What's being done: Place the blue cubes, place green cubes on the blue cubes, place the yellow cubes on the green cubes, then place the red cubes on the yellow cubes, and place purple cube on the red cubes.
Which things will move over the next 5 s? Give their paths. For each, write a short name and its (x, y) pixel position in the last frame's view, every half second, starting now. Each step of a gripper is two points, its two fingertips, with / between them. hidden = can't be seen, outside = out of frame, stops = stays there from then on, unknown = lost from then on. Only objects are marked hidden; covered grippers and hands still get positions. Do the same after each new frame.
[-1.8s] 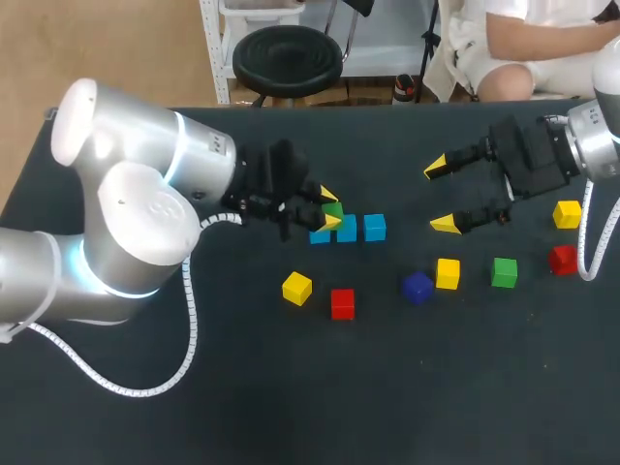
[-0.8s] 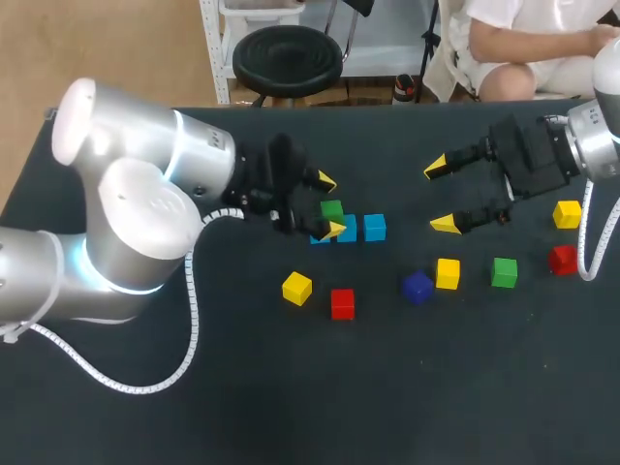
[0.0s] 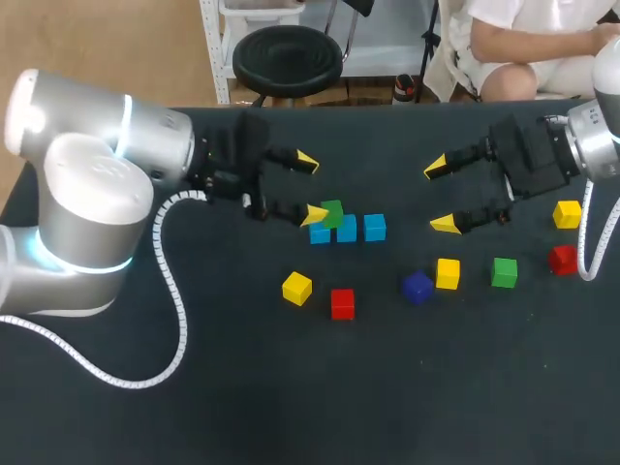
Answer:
green cube: (504, 272) (504, 272) (504, 272) (504, 272) (504, 272) (504, 272) (504, 272) (504, 272) (504, 272) (504, 272) (498, 260)
robot's left gripper: (316, 169)/(324, 213) (301, 168)/(311, 210) (294, 168)/(302, 210) stops
robot's right gripper: (433, 223)/(428, 176) (433, 223)/(428, 176) (433, 223)/(428, 176) (470, 240)/(467, 192) (517, 288)/(508, 229) (512, 279)/(502, 224) (535, 290)/(527, 238) (520, 289)/(513, 240) (511, 287)/(504, 240) (505, 284)/(499, 243) (502, 266)/(499, 249)

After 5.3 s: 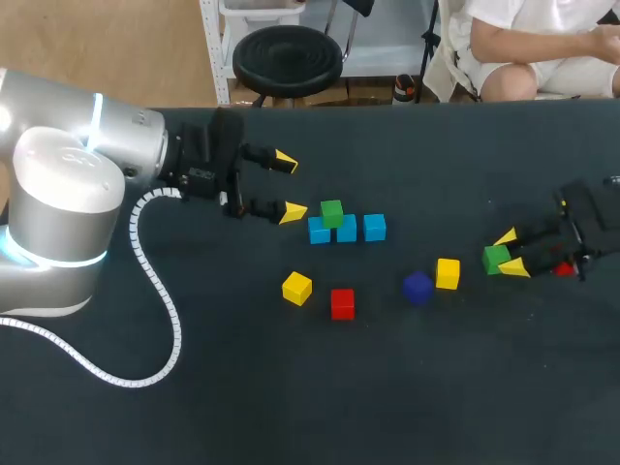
green cube: (497, 260) (475, 238) (466, 233) (464, 232) (464, 232) (464, 232) (463, 231) (455, 214) (444, 206) (438, 202) (431, 199)
robot's right gripper: (501, 267)/(498, 251) (481, 247)/(477, 230) (467, 239)/(463, 220) (467, 244)/(454, 201) (473, 238)/(456, 201) (472, 241)/(456, 208) (467, 237)/(458, 217) (460, 221)/(454, 207) (445, 210)/(439, 195) (440, 205)/(432, 190) (435, 203)/(427, 188)

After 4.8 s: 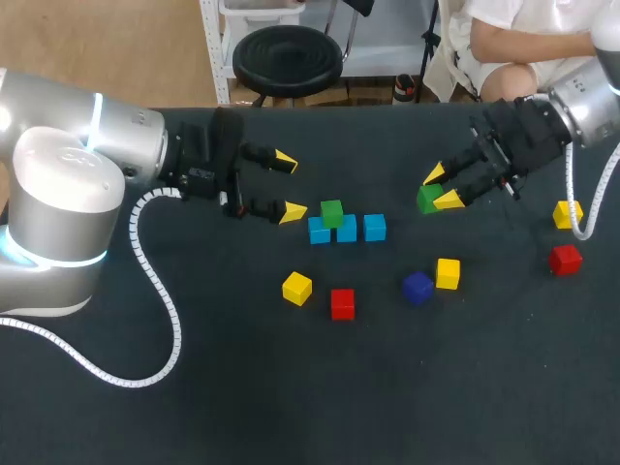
green cube: (431, 199) (431, 199) (425, 199) (394, 202) (373, 210) (369, 221) (366, 220) (365, 216) stops
robot's right gripper: (434, 203)/(427, 188) (435, 203)/(427, 188) (429, 204)/(421, 189) (381, 192)/(377, 180) (374, 217)/(372, 203) (367, 226)/(364, 214) (367, 223)/(364, 211) (365, 219)/(362, 207) stops

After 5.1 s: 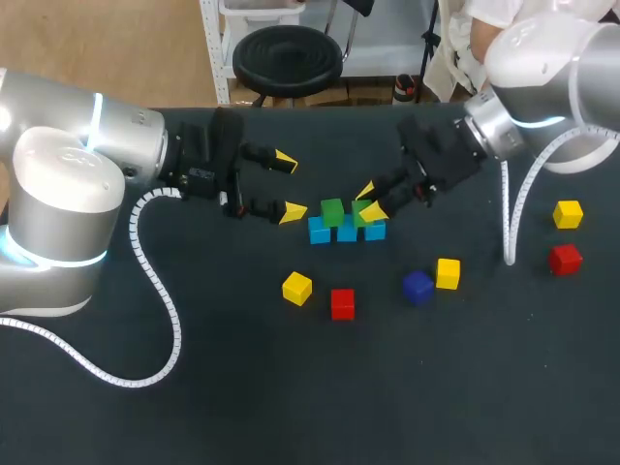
yellow cube: (448, 274) (448, 274) (448, 274) (448, 274) (448, 274) (448, 274) (448, 274) (448, 274) (448, 274) (441, 263) (412, 235)
robot's right gripper: (363, 216)/(361, 205) (364, 216)/(361, 205) (364, 217)/(361, 205) (367, 225)/(361, 196) (386, 222)/(377, 184) (418, 225)/(409, 185) (455, 270)/(444, 223) (464, 294)/(455, 247) (457, 297)/(448, 252) (448, 278)/(445, 260) (420, 230)/(417, 214)

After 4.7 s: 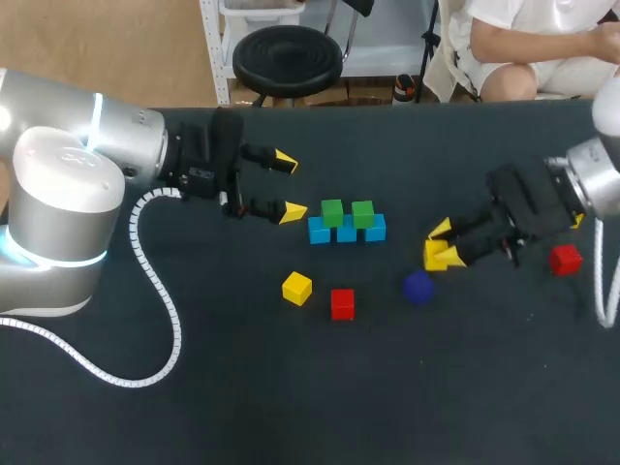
yellow cube: (436, 255) (395, 222) (355, 190) (353, 197) (351, 203) stops
robot's right gripper: (439, 260)/(435, 244) (402, 210)/(397, 194) (355, 191)/(351, 176) (351, 199)/(347, 185) (350, 206)/(347, 191) (349, 202)/(347, 188) stops

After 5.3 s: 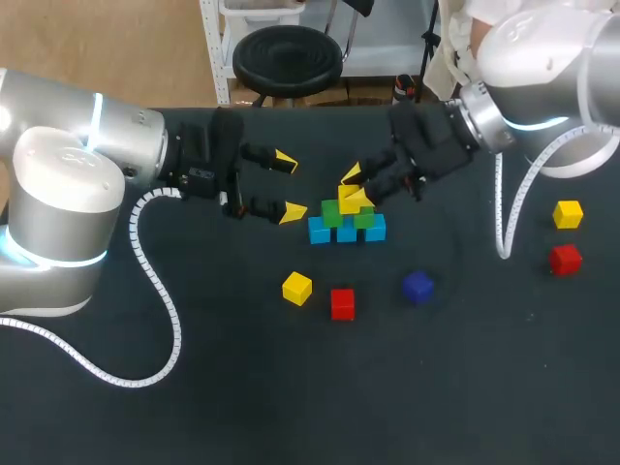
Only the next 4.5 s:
robot's right gripper: (348, 201)/(346, 186) (349, 204)/(344, 179) (371, 210)/(362, 165) (418, 221)/(412, 175) (444, 233)/(441, 186) (465, 235)/(466, 189) (552, 255)/(558, 206) (579, 255)/(586, 211) (584, 252)/(591, 207) outside/(615, 169)

